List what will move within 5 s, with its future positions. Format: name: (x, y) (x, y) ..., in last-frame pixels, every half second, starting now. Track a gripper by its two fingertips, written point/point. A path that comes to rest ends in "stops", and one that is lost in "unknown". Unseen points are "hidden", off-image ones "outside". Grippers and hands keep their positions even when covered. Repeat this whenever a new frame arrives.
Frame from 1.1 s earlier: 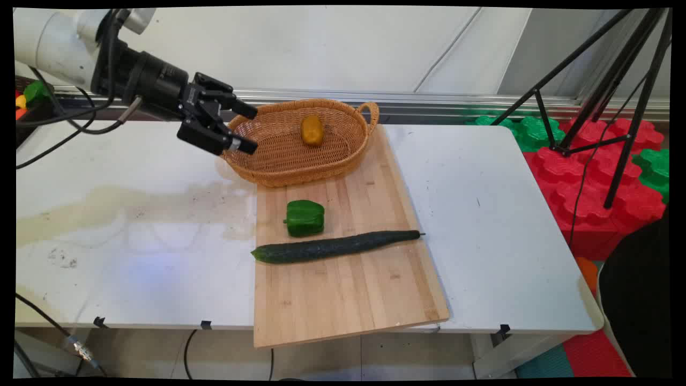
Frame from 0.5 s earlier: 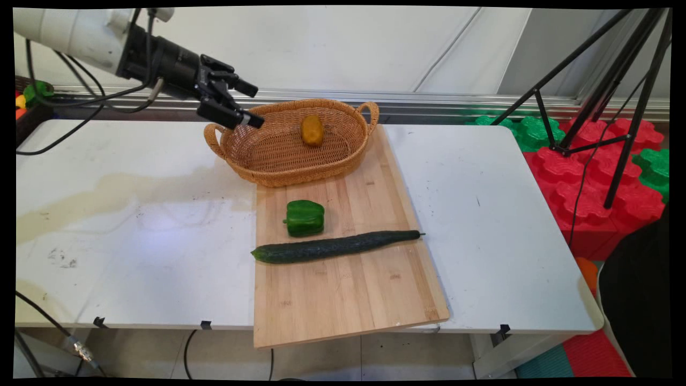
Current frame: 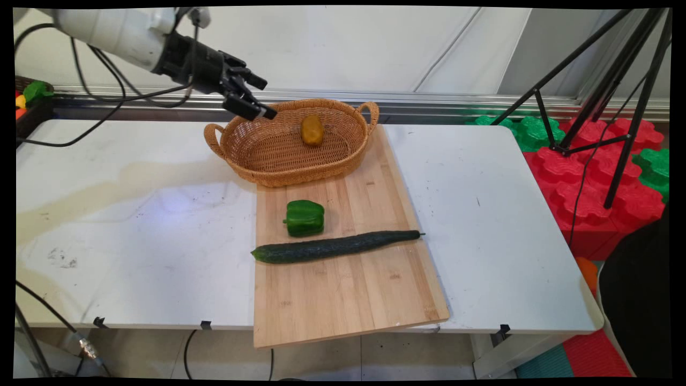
yellow-brown potato: (312, 131) (312, 131) (312, 131) (312, 131) (312, 131) (313, 130) (317, 129) (319, 128) (319, 128) (311, 118) (303, 110)
robot gripper: (274, 115)/(265, 85) (287, 122)/(275, 95) (299, 129)/(286, 104) (308, 135)/(294, 112) (314, 141)/(301, 119) (319, 143)/(305, 122) (323, 142)/(309, 121) (324, 140)/(311, 121) (324, 139)/(313, 122) (315, 131)/(304, 113) (306, 124)/(295, 105)

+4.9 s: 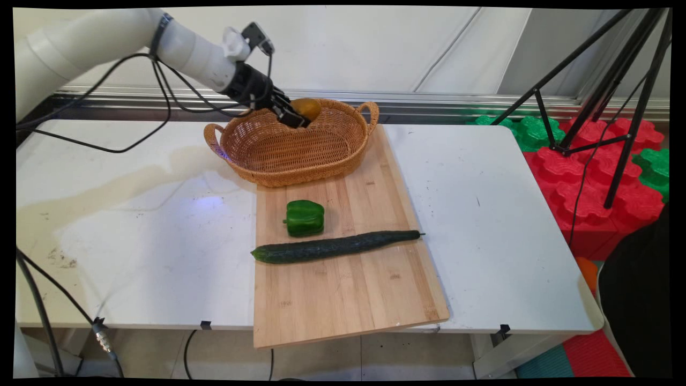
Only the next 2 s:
yellow-brown potato: (304, 109) (296, 111) (305, 125) (322, 144) (340, 164)
robot gripper: (308, 123)/(296, 105) (299, 126)/(288, 104) (307, 140)/(296, 117) (323, 160)/(313, 136) (340, 180)/(329, 155)

